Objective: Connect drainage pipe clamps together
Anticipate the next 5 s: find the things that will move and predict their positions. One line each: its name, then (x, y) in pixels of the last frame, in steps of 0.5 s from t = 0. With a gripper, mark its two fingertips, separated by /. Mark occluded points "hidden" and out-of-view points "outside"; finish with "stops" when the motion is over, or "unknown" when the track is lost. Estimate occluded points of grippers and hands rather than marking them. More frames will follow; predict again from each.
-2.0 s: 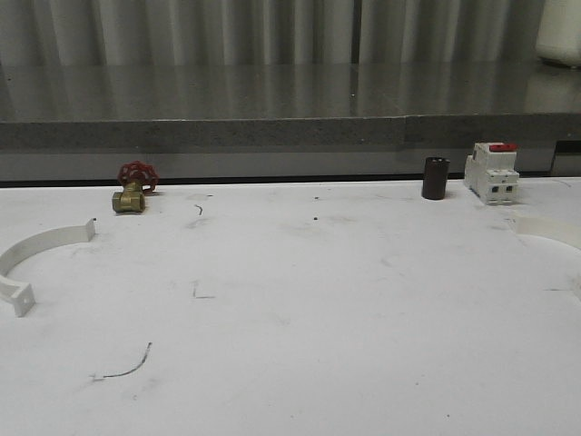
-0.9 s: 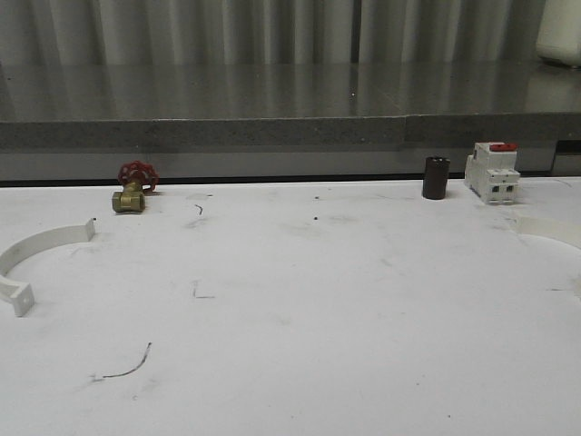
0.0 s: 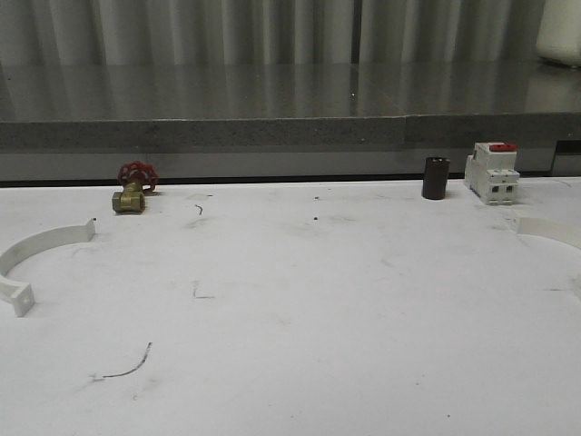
white half-ring pipe clamp: (40, 264) (40, 264) (40, 264) (40, 264) (40, 264) (44, 264) (51, 263) (184, 187) (316, 220) (326, 261) (328, 261)
robot's left gripper: outside outside outside outside outside/(14, 257) outside/(25, 278) (6, 270)/(21, 270) (147, 185)/(161, 188) (280, 223)/(295, 224) (288, 267)/(304, 267) (283, 268)/(309, 268)

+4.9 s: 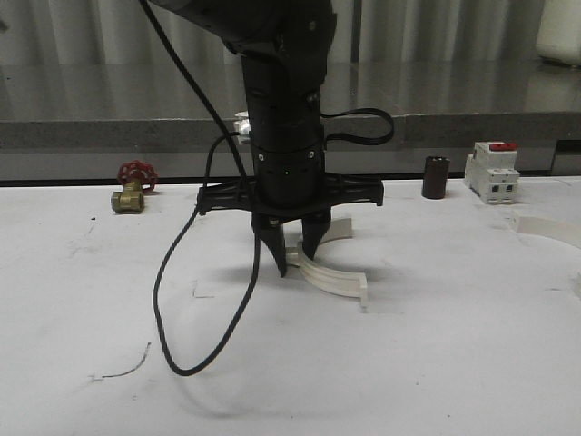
white half-ring pipe clamp: (570, 253) (570, 253) (570, 253) (570, 253) (570, 253) (570, 253) (570, 253) (571, 246) (572, 233) (573, 219) (571, 126)
robot's left gripper: (286, 267)/(307, 267) (286, 193)/(320, 195) outside outside outside stops

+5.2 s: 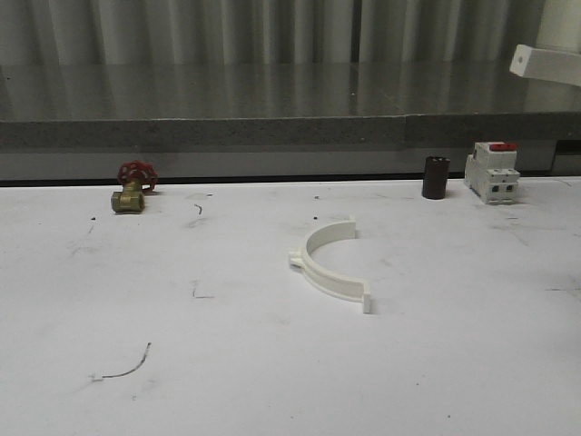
white half-ring pipe clamp: (570, 82) (467, 137) (412, 234) (399, 256) (398, 258) (398, 258) (397, 261) stops
robot's right gripper: outside (494, 137)/(523, 138) (431, 230)/(455, 233) (418, 255)/(442, 257) (416, 258)/(439, 261) (416, 259)/(439, 261) (414, 260)/(438, 262) (405, 261)/(440, 264) (433, 155)/(469, 154) outside outside

